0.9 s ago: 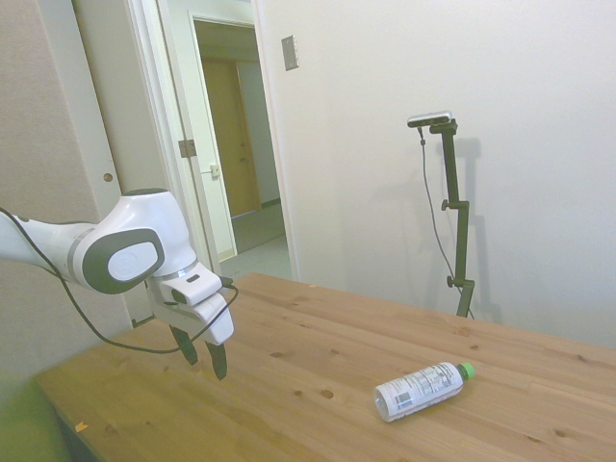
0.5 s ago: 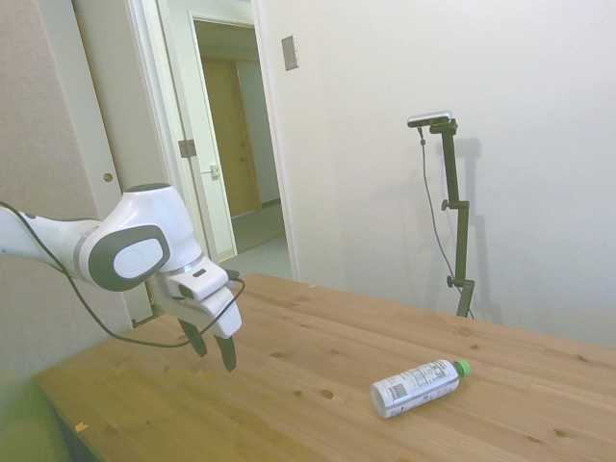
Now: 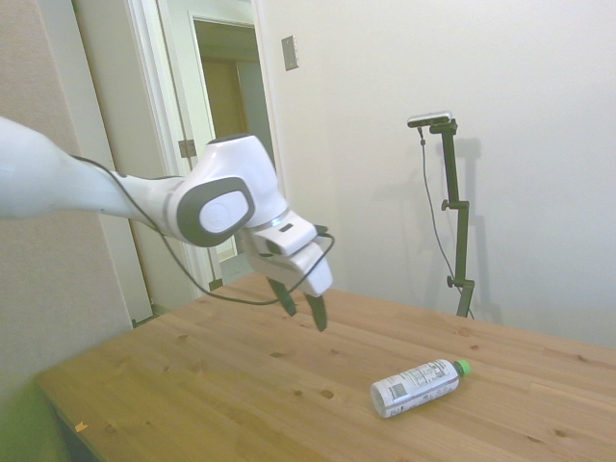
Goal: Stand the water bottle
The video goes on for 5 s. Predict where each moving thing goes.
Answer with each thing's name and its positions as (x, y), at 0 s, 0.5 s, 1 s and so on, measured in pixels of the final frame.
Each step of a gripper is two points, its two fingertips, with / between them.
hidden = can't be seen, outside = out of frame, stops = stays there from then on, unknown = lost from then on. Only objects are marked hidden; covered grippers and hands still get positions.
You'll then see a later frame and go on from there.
white water bottle with green cap: (420, 388) (420, 388) (420, 388) (420, 388) (420, 388) (420, 391) (417, 388) (381, 331) (329, 301) (320, 284) (314, 286)
gripper: (321, 326)/(295, 313) (420, 330)/(390, 314) (469, 361)/(437, 340) (478, 385)/(446, 362) (476, 385)/(444, 362) (470, 384)/(450, 369) (462, 373)/(453, 367) (421, 304)/(412, 299) (335, 255)/(328, 254) (329, 245)/(323, 245) (315, 247)/(310, 247)

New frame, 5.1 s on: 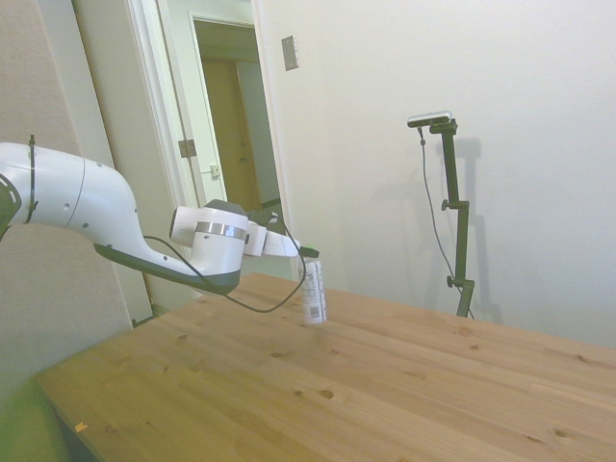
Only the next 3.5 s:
white water bottle with green cap: (312, 288) (313, 294) (314, 299) stops
gripper: (313, 255)/(308, 254) (311, 264)/(307, 263) (314, 268)/(309, 266) (317, 271)/(308, 267) (326, 258)/(307, 250) (287, 259)/(268, 256) (272, 283)/(247, 281) (257, 307)/(224, 304)

